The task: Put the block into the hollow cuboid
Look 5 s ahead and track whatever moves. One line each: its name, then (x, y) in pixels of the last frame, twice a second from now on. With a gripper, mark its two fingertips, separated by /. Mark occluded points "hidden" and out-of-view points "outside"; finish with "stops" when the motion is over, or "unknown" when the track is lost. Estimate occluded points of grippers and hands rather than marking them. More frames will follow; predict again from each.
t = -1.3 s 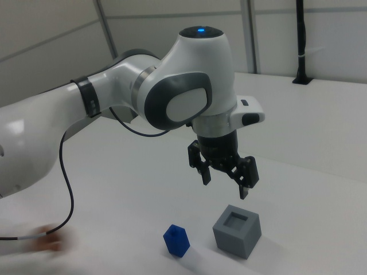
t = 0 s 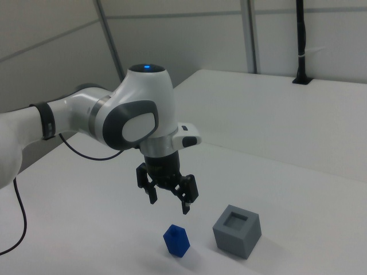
blue block: (177, 241) (177, 241) (177, 241) (177, 241) (176, 240) (184, 234) (205, 223) (227, 211) (230, 212) stops
gripper: (186, 211)/(156, 202) (179, 223)/(151, 215) (191, 226)/(163, 220) (186, 238)/(158, 232) (182, 240)/(161, 236) (178, 240)/(162, 237) (200, 206)/(184, 203) (230, 214)/(212, 211) (234, 216)/(216, 214) (235, 217)/(218, 214) (240, 217)/(216, 214)

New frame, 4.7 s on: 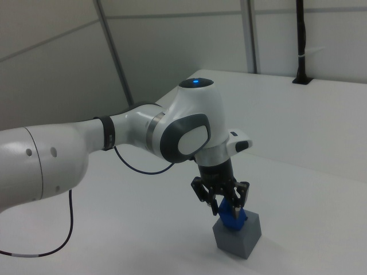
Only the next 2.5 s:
blue block: (232, 214) (228, 213) (224, 212) stops
gripper: (236, 216)/(218, 214) (244, 210)/(213, 205) (235, 187)/(202, 181) (227, 186)/(193, 179) (231, 188)/(197, 180) (201, 176)/(166, 169)

